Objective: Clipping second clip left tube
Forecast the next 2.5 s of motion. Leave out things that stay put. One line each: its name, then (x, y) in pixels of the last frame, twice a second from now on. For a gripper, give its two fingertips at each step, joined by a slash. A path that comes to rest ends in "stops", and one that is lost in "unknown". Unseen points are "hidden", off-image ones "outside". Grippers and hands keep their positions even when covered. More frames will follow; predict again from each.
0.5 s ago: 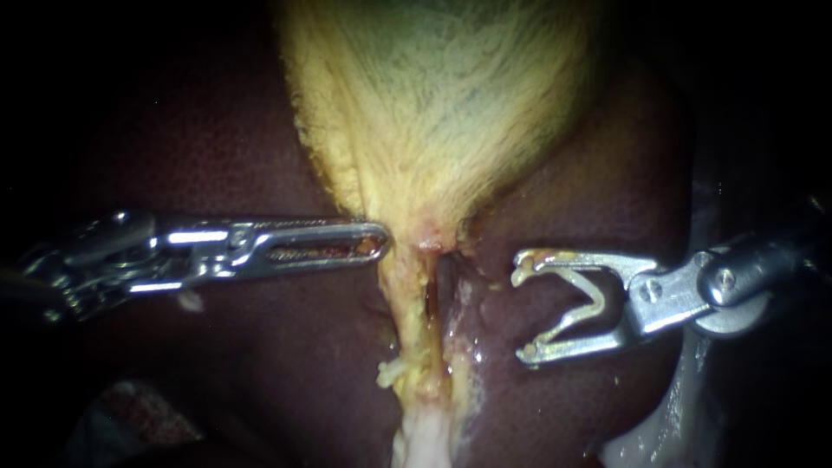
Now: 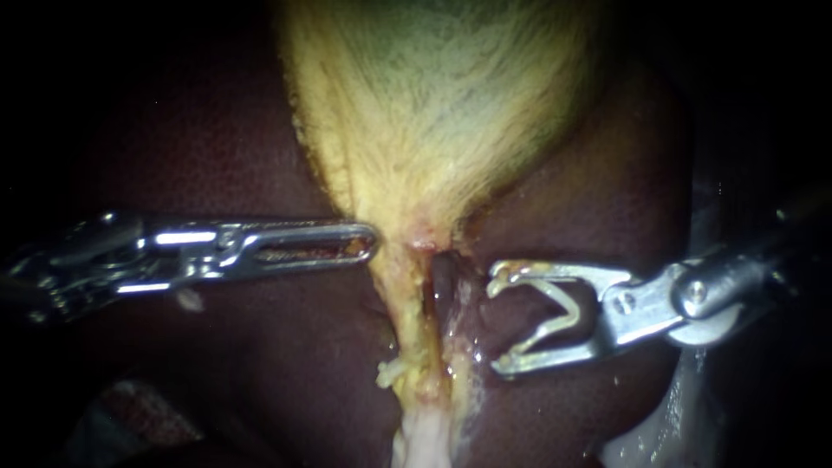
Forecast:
white surgical clip: (536, 317) (494, 326) (452, 335) (414, 345) (393, 362) (380, 372)
left gripper: (377, 238)/(377, 246) (358, 239)/(358, 247) (340, 241)/(340, 248) (327, 242)/(327, 249) (335, 240)/(335, 248) (341, 239)/(341, 247)
right gripper: (491, 270)/(495, 369) (454, 283)/(457, 374) (417, 296)/(418, 379) (383, 312)/(383, 385) (360, 338)/(359, 391) (346, 354)/(345, 395)

